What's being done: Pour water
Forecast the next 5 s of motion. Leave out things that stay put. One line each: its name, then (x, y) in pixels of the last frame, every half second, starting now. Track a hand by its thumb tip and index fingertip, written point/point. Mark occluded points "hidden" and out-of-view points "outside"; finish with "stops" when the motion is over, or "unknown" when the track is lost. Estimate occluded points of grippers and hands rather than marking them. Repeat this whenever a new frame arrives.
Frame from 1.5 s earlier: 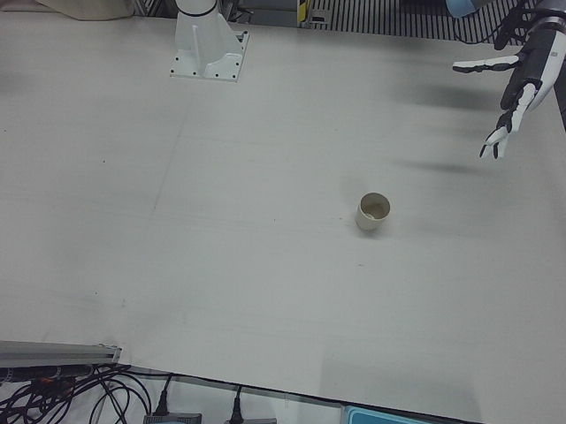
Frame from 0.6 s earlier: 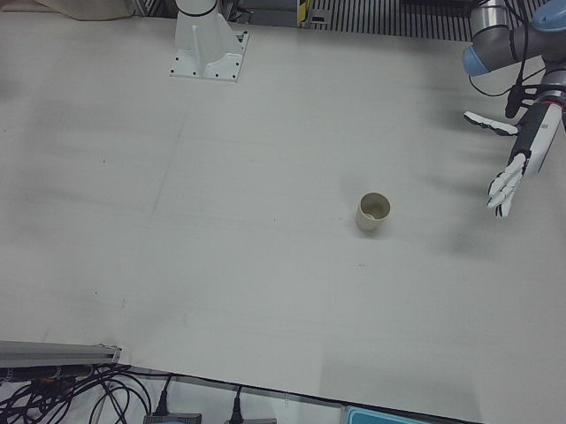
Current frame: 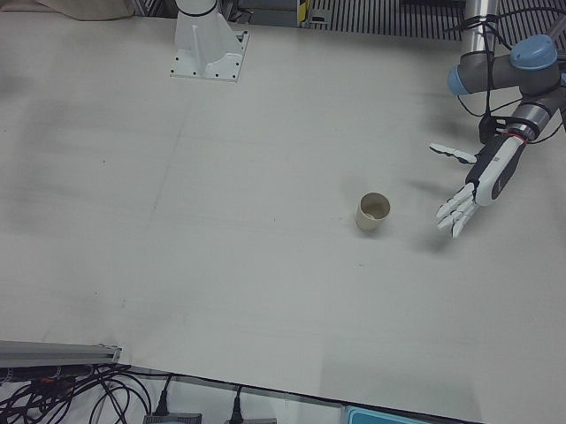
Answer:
beige cup: (372, 212) (372, 212) (372, 212) (372, 212) (372, 212) (369, 211) (369, 212) (370, 213) (371, 214) (366, 211) (362, 207)
right robot hand: (431, 147)/(438, 216) (415, 156)/(421, 227) (400, 165)/(404, 238) (384, 174)/(387, 249) (372, 180)/(375, 248) (360, 182)/(355, 239) (358, 188)/(350, 233) (360, 197)/(354, 228) (361, 204)/(357, 223) (356, 200)/(352, 221) (351, 196)/(348, 218)

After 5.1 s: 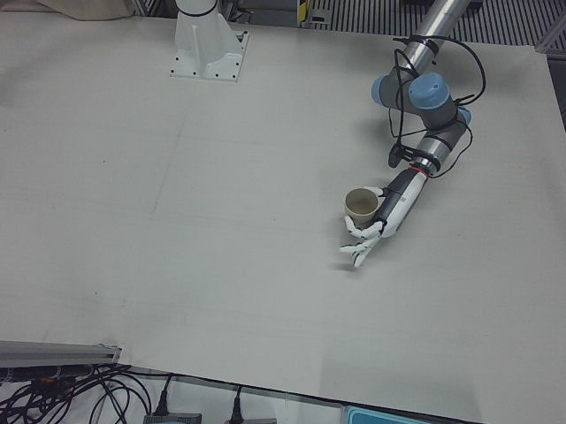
beige cup: (361, 207) (358, 205) (356, 203) (355, 202) (357, 201) (363, 201) (342, 196) (283, 184) (225, 172) (184, 164) (171, 160)
right robot hand: (350, 195)/(347, 217) (348, 194)/(344, 215) (345, 192)/(341, 213) (344, 191)/(340, 212) (345, 191)/(342, 211) (347, 192)/(348, 210) (324, 187)/(326, 205) (269, 175)/(267, 193) (213, 162)/(208, 181) (175, 153)/(167, 173) (163, 149)/(153, 169)

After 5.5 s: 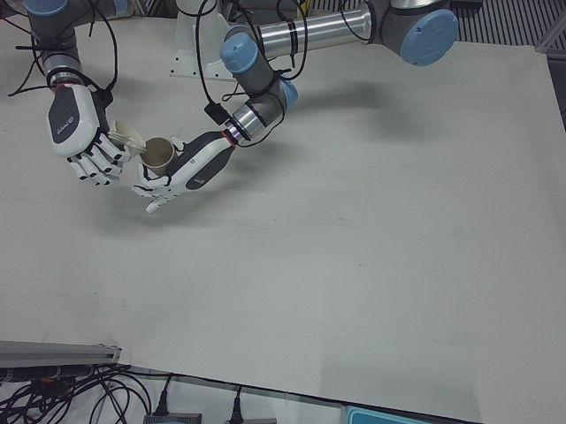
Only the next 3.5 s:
beige cup: (159, 156) (187, 164) (214, 172) (321, 186) (389, 184) (425, 180) (432, 181) (437, 182)
right robot hand: (151, 146)/(141, 165) (177, 153)/(169, 173) (203, 161)/(197, 181) (304, 175)/(305, 197) (368, 174)/(374, 196) (402, 170)/(410, 191) (409, 171)/(417, 192) (414, 171)/(422, 193)

